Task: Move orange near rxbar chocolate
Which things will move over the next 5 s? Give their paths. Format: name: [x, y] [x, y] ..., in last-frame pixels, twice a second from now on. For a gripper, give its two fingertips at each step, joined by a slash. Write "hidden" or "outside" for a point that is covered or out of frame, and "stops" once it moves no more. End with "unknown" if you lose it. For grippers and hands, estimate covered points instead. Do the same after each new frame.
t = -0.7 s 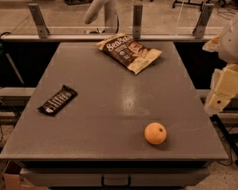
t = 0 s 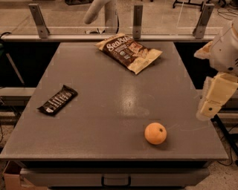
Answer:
orange: [155, 134] [155, 134] [155, 134] [155, 134] [155, 128] [155, 119] [157, 108] [157, 106] [156, 99] [149, 76] [140, 63]
robot gripper with yellow fingers: [202, 118]/[195, 55] [181, 134]/[176, 73] [162, 147]/[160, 87] [154, 150]/[155, 99] [149, 141]/[150, 107] [147, 127]/[149, 108] [148, 117]/[150, 98] [148, 114]/[150, 95] [147, 107]/[149, 88] [141, 84]/[143, 66] [132, 69]/[135, 54]

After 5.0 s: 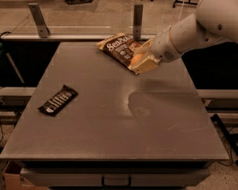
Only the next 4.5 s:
orange: [140, 63] [128, 65] [112, 71] [98, 76] [89, 82] [84, 86] [82, 87] [82, 88] [86, 86] [88, 84]
robot gripper with yellow fingers: [132, 69]/[135, 54] [121, 72]/[123, 57] [107, 77]/[107, 62] [93, 83]/[93, 68] [84, 89]/[83, 73] [80, 93]/[79, 77] [78, 96]/[77, 80] [81, 102]/[79, 75] [90, 101]/[89, 58] [107, 90]/[112, 34]

